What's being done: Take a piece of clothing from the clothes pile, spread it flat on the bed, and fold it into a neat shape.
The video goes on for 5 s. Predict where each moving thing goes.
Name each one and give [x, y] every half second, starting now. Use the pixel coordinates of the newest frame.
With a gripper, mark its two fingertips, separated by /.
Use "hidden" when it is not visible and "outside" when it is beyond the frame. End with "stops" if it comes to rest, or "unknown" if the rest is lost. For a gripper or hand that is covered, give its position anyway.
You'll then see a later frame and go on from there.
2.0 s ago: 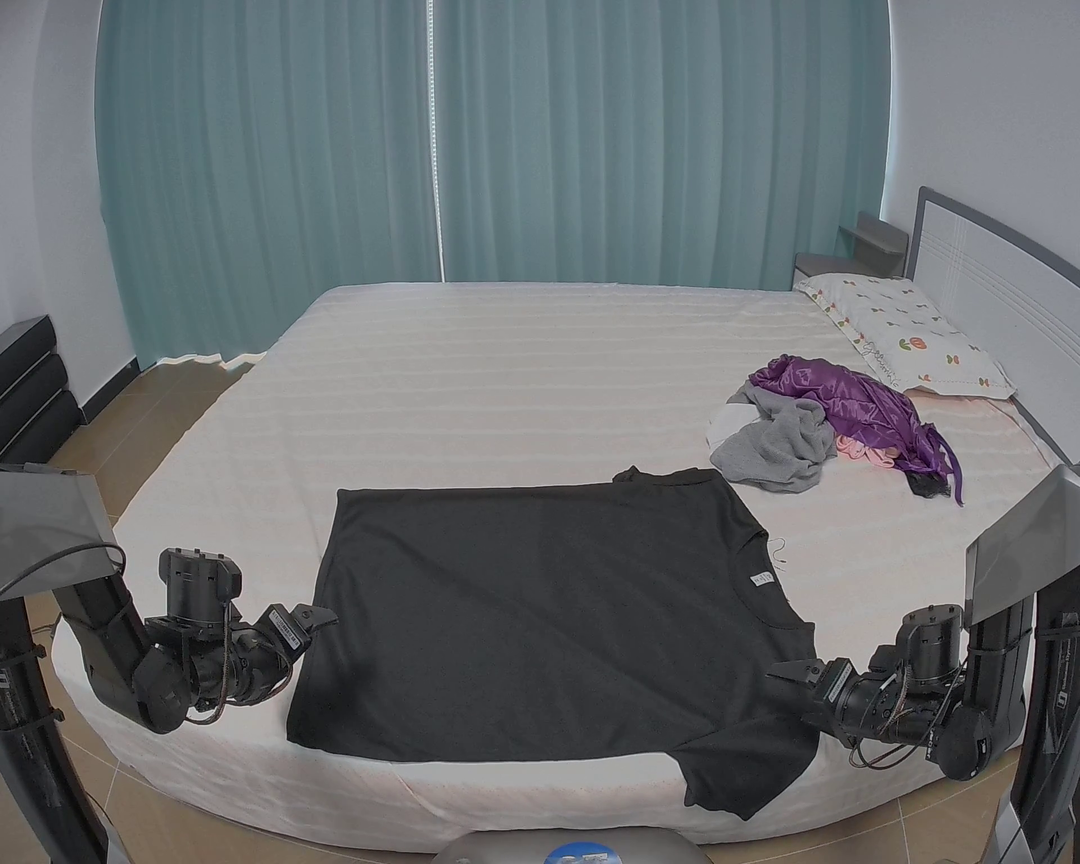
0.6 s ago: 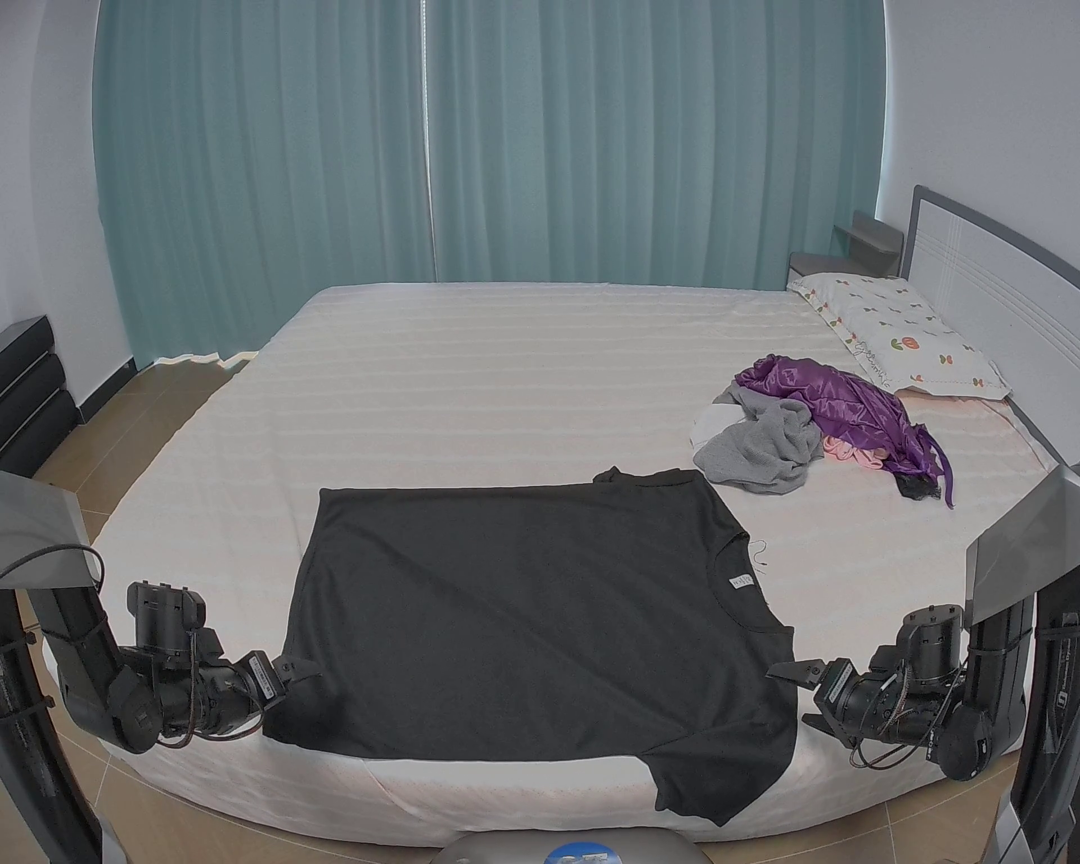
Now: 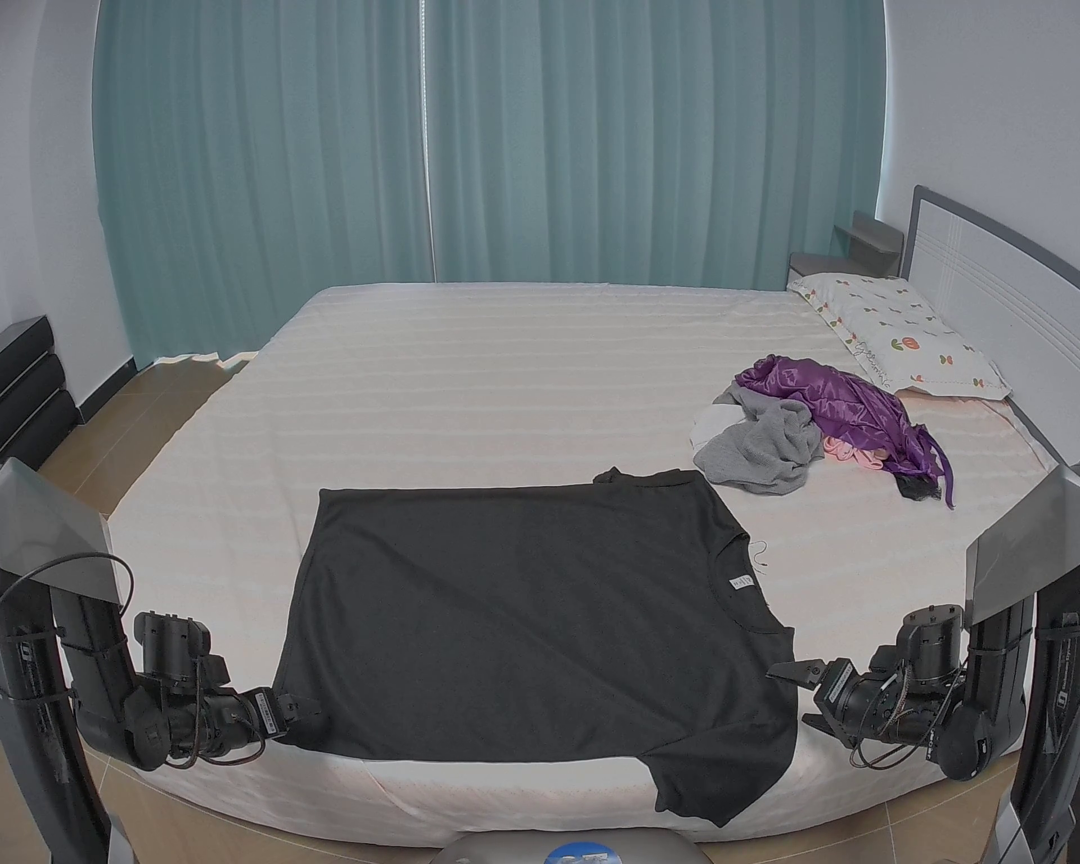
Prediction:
robot's left gripper: [258, 723]/[316, 705] [265, 725]/[326, 710] [284, 724]/[292, 722] [274, 723]/[277, 722] [271, 720]/[274, 719] [272, 713]/[274, 712] stops
robot's right gripper: [772, 672]/[806, 716] [772, 672]/[806, 716] [772, 672]/[806, 716] [770, 673]/[805, 716] [762, 668]/[804, 704] [770, 662]/[811, 694] [784, 641]/[787, 643] [768, 615]/[793, 634] [752, 651]/[795, 670] [777, 624]/[780, 626] [761, 593]/[785, 605]

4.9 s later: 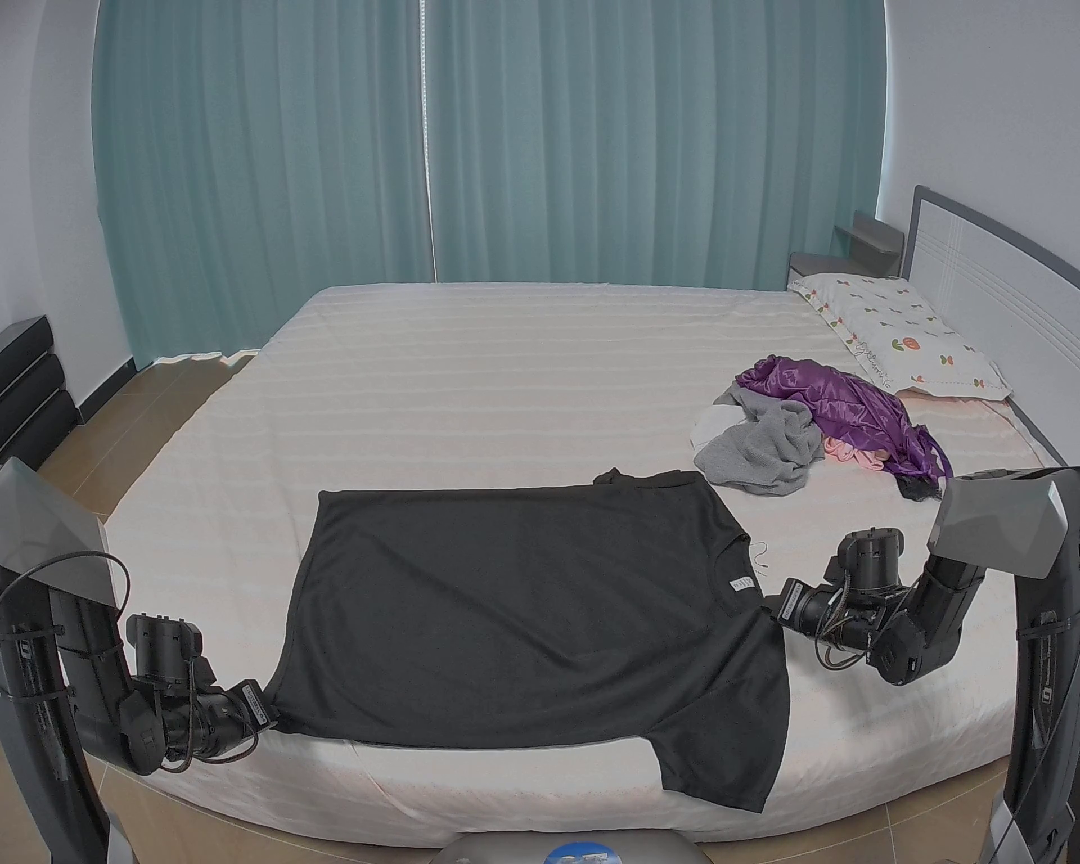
black T-shirt: [538, 623] [538, 623] [538, 623] [538, 623] [538, 623] [539, 622] [541, 620] [542, 626] [544, 641] [545, 657] [545, 675]
robot's left gripper: [272, 712]/[275, 710] [273, 714]/[276, 712] [273, 715]/[276, 713] [273, 715]/[276, 713] [273, 715]/[276, 713] [272, 713]/[275, 712] [262, 704]/[265, 703] [249, 716]/[252, 715] [244, 737]/[248, 737] [236, 756]/[239, 756] [224, 771]/[228, 772]
robot's right gripper: [768, 601]/[776, 606] [762, 603]/[811, 630] [754, 705]/[804, 715] [737, 720]/[789, 728] [761, 726]/[772, 728] [786, 726]/[789, 727] [802, 731]/[804, 732] [823, 749]/[825, 749] [832, 757]/[834, 757] [844, 771]/[847, 771] [856, 780]/[859, 779]

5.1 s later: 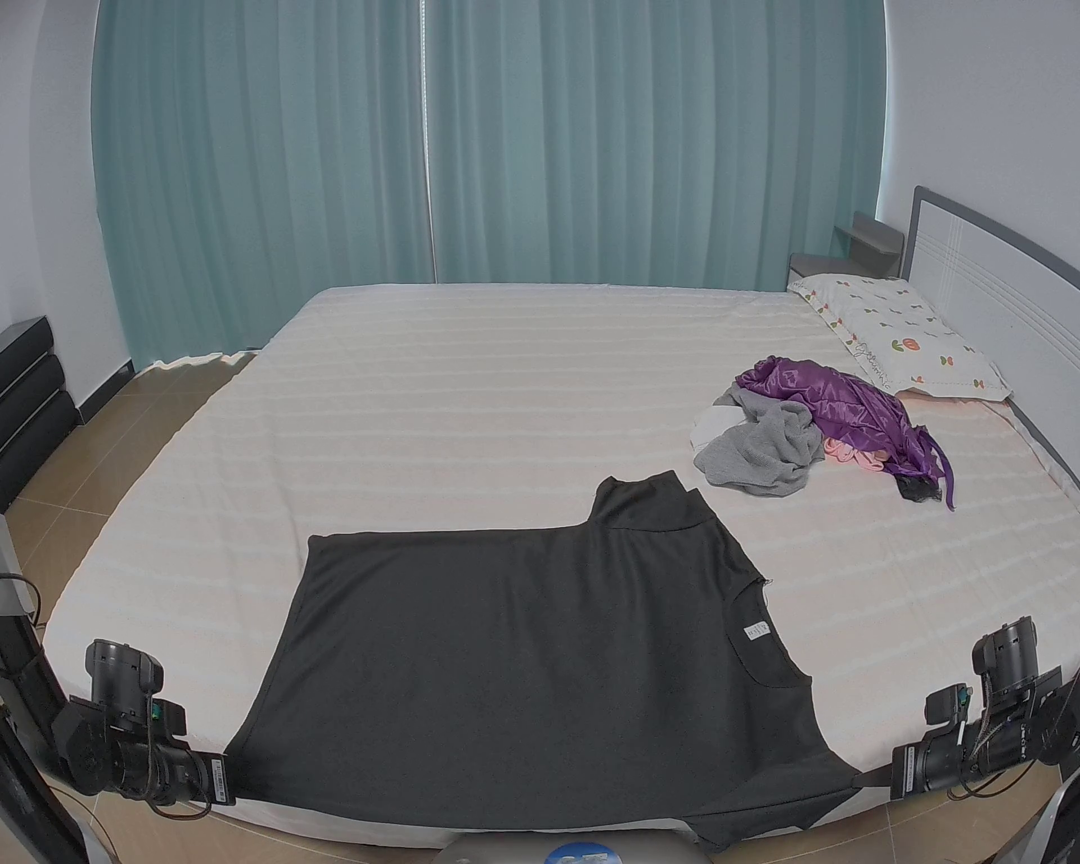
black T-shirt: [545, 678] [547, 680] [545, 649] [543, 631] stops
robot's left gripper: [222, 776]/[226, 777] [216, 766]/[220, 767] [220, 688]/[224, 687] [228, 675]/[232, 675] [241, 659]/[244, 658] [256, 656]/[260, 656] [255, 651]/[258, 650] [245, 651]/[249, 651] [254, 643]/[258, 642] [275, 641]/[278, 640] [255, 649]/[316, 624]
robot's right gripper: [858, 781]/[861, 780] [863, 775]/[866, 775] [860, 692]/[863, 692] [853, 676]/[856, 676] [832, 653]/[835, 653] [827, 637]/[830, 638] [821, 640]/[824, 641] [820, 646]/[823, 647] [809, 635]/[811, 635] [789, 629]/[792, 630] [763, 622]/[816, 646]

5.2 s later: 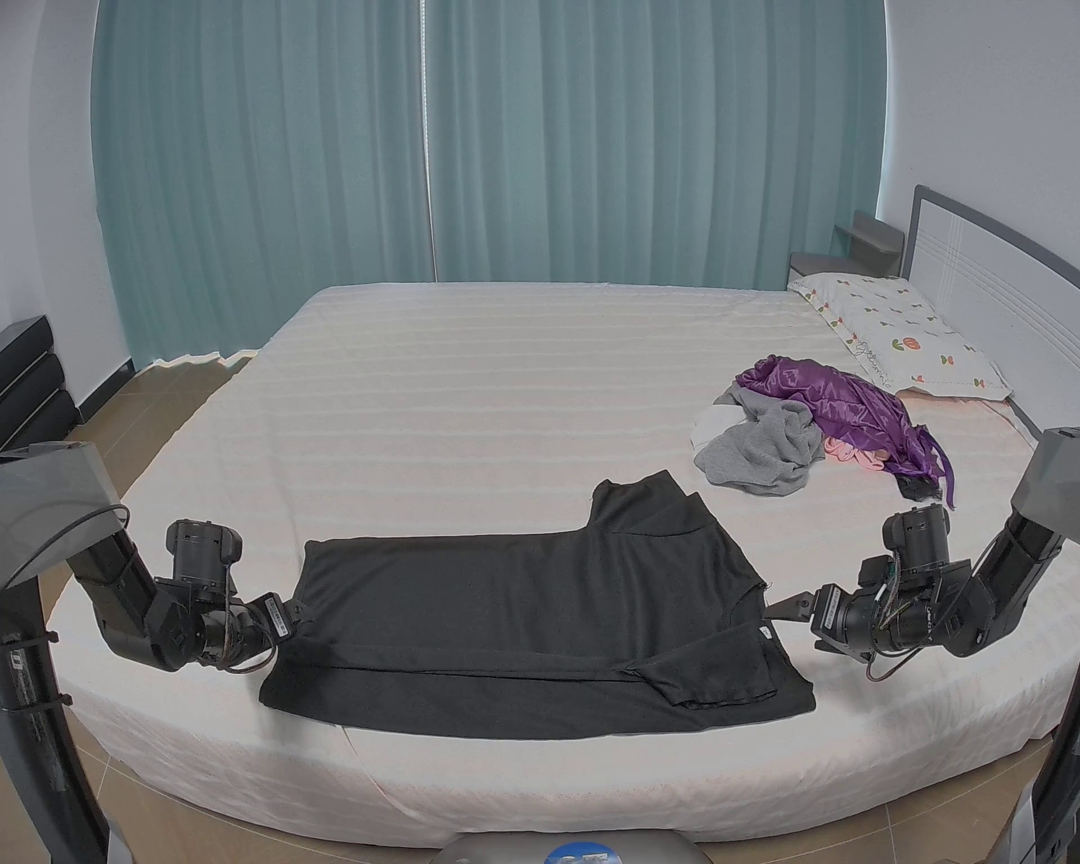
black T-shirt: [540, 629] [540, 638] [540, 650] stops
robot's left gripper: [249, 644]/[309, 615] [257, 657]/[307, 611] [282, 692]/[340, 652] [288, 677]/[348, 639] [284, 643]/[334, 597] [283, 620]/[318, 560] [279, 647]/[324, 596] [278, 652]/[329, 609] [299, 650]/[302, 648] [286, 635]/[289, 633] [281, 632]/[284, 629]
robot's right gripper: [768, 615]/[818, 644] [780, 620]/[818, 668] [773, 648]/[811, 693] [768, 656]/[808, 699] [765, 651]/[804, 693] [765, 659]/[803, 700] [765, 660]/[803, 701] [765, 659]/[803, 700] [767, 645]/[807, 685] [750, 625]/[797, 652] [721, 633]/[770, 643]

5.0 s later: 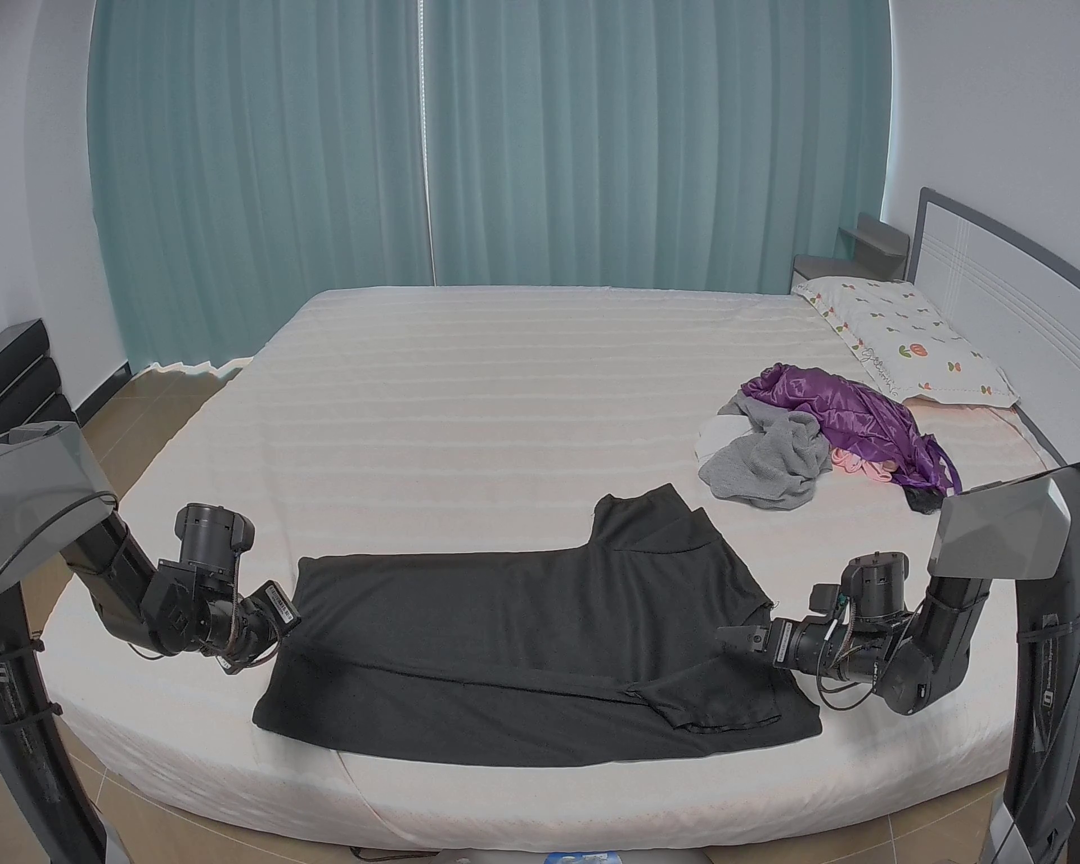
robot's left gripper: [281, 632]/[284, 629] [279, 632]/[282, 629] [280, 638]/[295, 625] [274, 646]/[329, 608] [294, 640]/[315, 628] [287, 635]/[290, 633] [262, 647]/[265, 645] [242, 662]/[245, 660] [239, 677]/[243, 675] [234, 689]/[238, 687] [232, 705]/[236, 703]
robot's right gripper: [721, 633]/[770, 643] [729, 652]/[758, 651] [744, 653]/[747, 653] [742, 655]/[745, 656] [742, 655]/[745, 655] [748, 652]/[751, 652] [766, 653]/[769, 653] [790, 650]/[792, 650] [814, 657]/[816, 657] [817, 669]/[819, 670] [827, 705]/[829, 705]

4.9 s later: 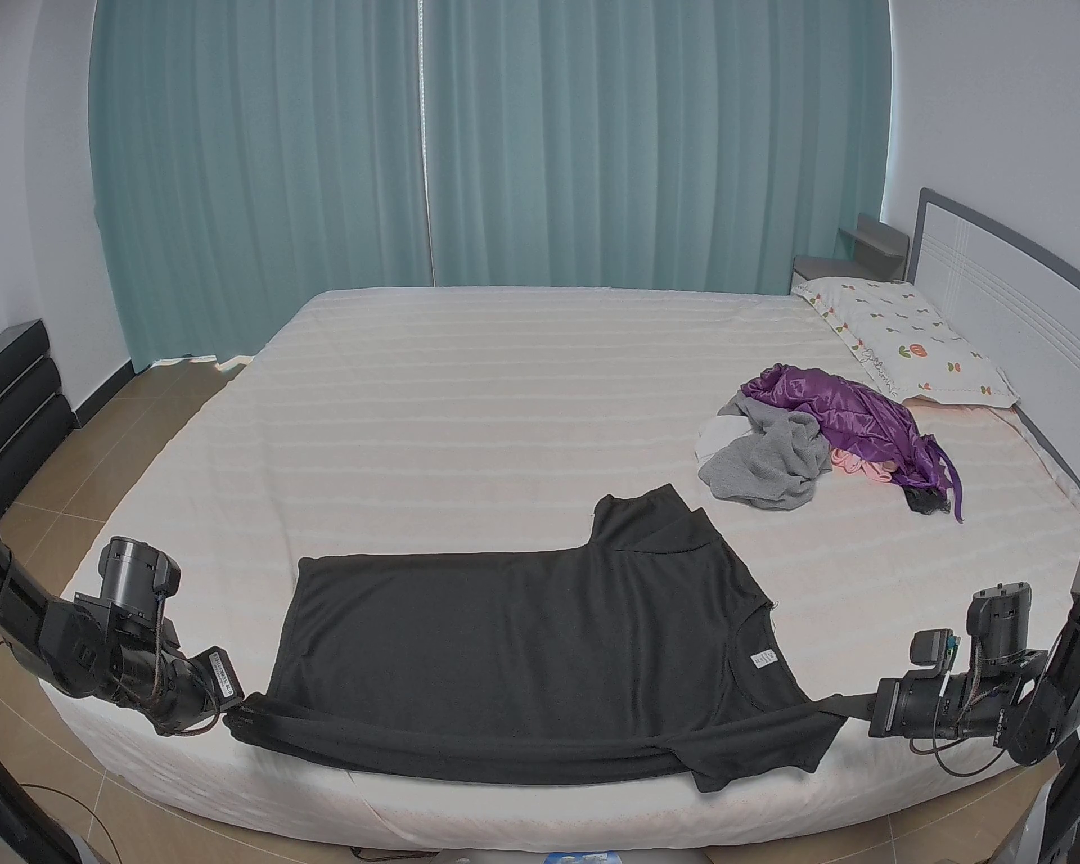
robot's left gripper: [232, 704]/[236, 702] [242, 689]/[246, 687] [268, 671]/[272, 669] [280, 672]/[283, 671] [284, 676]/[288, 674] [271, 683]/[304, 667] [249, 655]/[304, 616] [268, 553]/[316, 510] [303, 555]/[349, 518] [299, 567]/[343, 531] [312, 559]/[328, 547]
robot's right gripper: [824, 704]/[826, 704] [822, 681]/[825, 681] [800, 662]/[802, 662] [782, 654]/[785, 654] [770, 649]/[773, 650] [743, 643]/[785, 654] [751, 592]/[785, 634] [756, 580]/[786, 626] [754, 585]/[784, 631] stops

